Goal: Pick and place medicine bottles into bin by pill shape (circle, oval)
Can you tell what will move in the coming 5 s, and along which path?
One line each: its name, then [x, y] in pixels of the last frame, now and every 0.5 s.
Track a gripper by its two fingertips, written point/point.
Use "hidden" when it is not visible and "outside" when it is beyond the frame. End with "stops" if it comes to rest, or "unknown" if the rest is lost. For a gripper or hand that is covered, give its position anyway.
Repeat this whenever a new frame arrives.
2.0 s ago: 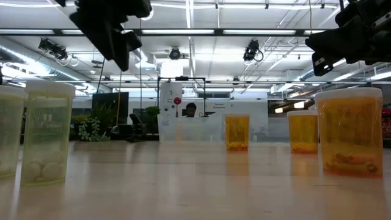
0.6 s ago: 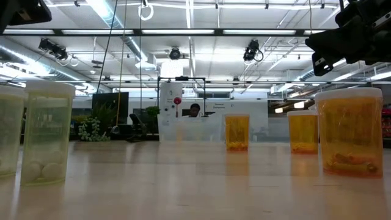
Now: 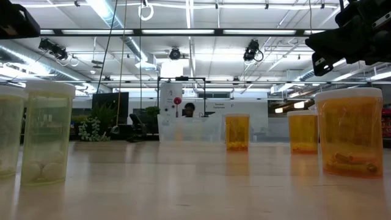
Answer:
pale yellow pill bottle: [6, 132] [6, 132] [6, 132] [6, 132] [6, 132] [6, 132] [6, 132] [9, 122] [14, 106] [37, 98] [89, 100]
robot's left gripper: outside outside outside outside outside [12, 120]/outside [22, 118]/outside [16, 118]/outside [16, 98]/outside [53, 82]/[30, 77] [105, 90]/[92, 89]

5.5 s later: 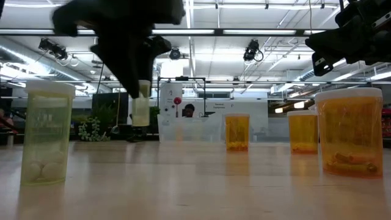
pale yellow pill bottle: [141, 103] [174, 107] [184, 107] [195, 103] [202, 94] [208, 88] [214, 84] [224, 80] [213, 96] [208, 109] [203, 120]
robot's left gripper: [147, 97]/[139, 97] [177, 102]/[172, 104] [188, 102]/[183, 105] [198, 96]/[194, 100] [199, 91]/[197, 95] [210, 81]/[208, 85] [214, 75]/[213, 79] [225, 75]/[224, 78] [213, 94]/[212, 95] [210, 107]/[209, 108] [205, 117]/[203, 117]

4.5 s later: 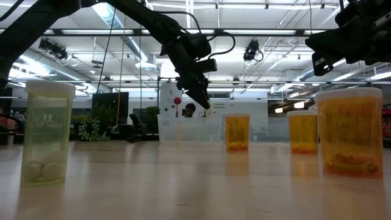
pale yellow pill bottle: [208, 109] [203, 120] [193, 125] [189, 127] [185, 128] stops
robot's left gripper: [210, 107]/[209, 108] [205, 117]/[203, 117] [195, 121]/[192, 122] [188, 122]/[186, 123] [187, 123]/[185, 123] [186, 122]/[184, 123] [188, 103]/[187, 102] [191, 100]/[189, 97] [178, 98]/[173, 94] [166, 90]/[159, 88] [154, 82]/[143, 83]

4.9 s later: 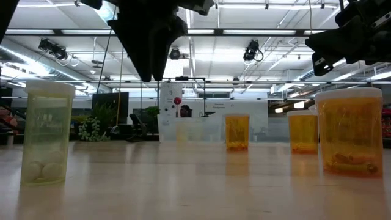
pale yellow pill bottle: [47, 133] [47, 133] [47, 133] [47, 133] [47, 133] [47, 133] [47, 133] [47, 133] [48, 132] [63, 122] [90, 107]
robot's left gripper: [157, 81]/[147, 82] [122, 88]/[110, 91] [72, 84]/[54, 81] [13, 71]/outside outside outside [56, 116]/[26, 109] [61, 114]/[26, 108] [58, 113]/[31, 110] [56, 113]/[37, 110] [97, 88]/[85, 83]

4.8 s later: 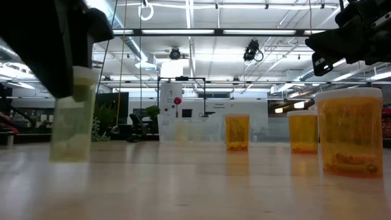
pale yellow pill bottle: [73, 114] [115, 97] [156, 80] [173, 84] [185, 94] [196, 103] [205, 100] [209, 100] [209, 106] [209, 111] [206, 117]
robot's left gripper: [79, 99]/[64, 94] [122, 78]/[113, 73] [159, 66]/[154, 62] [181, 78]/[176, 77] [193, 91]/[190, 92] [200, 96]/[198, 98] [205, 94]/[203, 96] [213, 88]/[213, 91] [213, 101]/[213, 103] [211, 109]/[212, 110] [207, 115]/[207, 115]

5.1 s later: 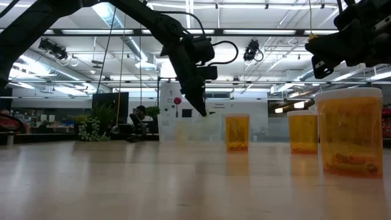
pale yellow pill bottle: [205, 119] [201, 124] [198, 128] stops
robot's left gripper: [205, 116]/[205, 116] [200, 118]/[200, 118] [199, 125]/[198, 126] [199, 124]/[198, 125] [198, 115]/[197, 116] [199, 87]/[198, 86] [184, 58]/[183, 56] [168, 40]/[165, 36] [141, 65]/[135, 61] [126, 60]/[121, 56] [111, 55]/[106, 50]
robot's right gripper: [309, 43]/[305, 47] [309, 43]/[305, 47] [309, 45]/[305, 49] [309, 46]/[305, 49] [309, 46]/[305, 49] [309, 47]/[306, 50] [309, 47]/[306, 50] [309, 48]/[306, 51] [309, 45]/[305, 48] [309, 49]/[305, 52] [298, 32]/[295, 36]

